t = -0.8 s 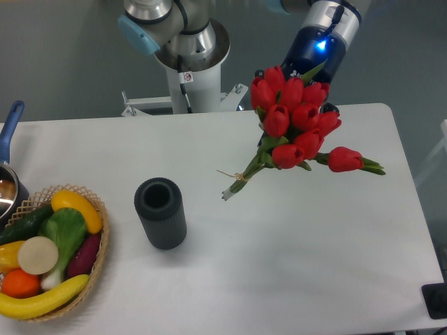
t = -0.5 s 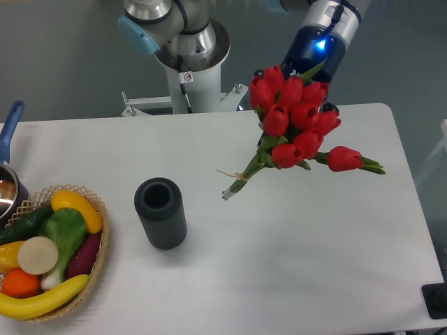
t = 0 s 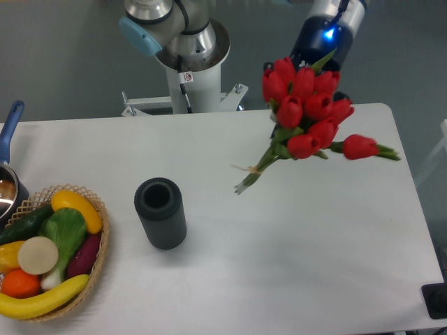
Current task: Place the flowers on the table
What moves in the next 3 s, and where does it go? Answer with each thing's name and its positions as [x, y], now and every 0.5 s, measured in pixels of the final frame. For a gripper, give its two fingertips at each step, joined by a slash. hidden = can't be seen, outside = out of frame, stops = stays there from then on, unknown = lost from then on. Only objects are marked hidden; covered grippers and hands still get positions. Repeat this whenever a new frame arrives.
red tulip bouquet: [309, 117] [339, 106] [338, 127] [308, 182] [290, 223] [284, 236] [276, 240]
gripper: [287, 147]/[270, 139] [335, 118]/[317, 117] [343, 122]/[328, 123] [317, 176]/[303, 172] [304, 208]/[293, 202] [298, 221]/[288, 215] [309, 231]/[280, 213]

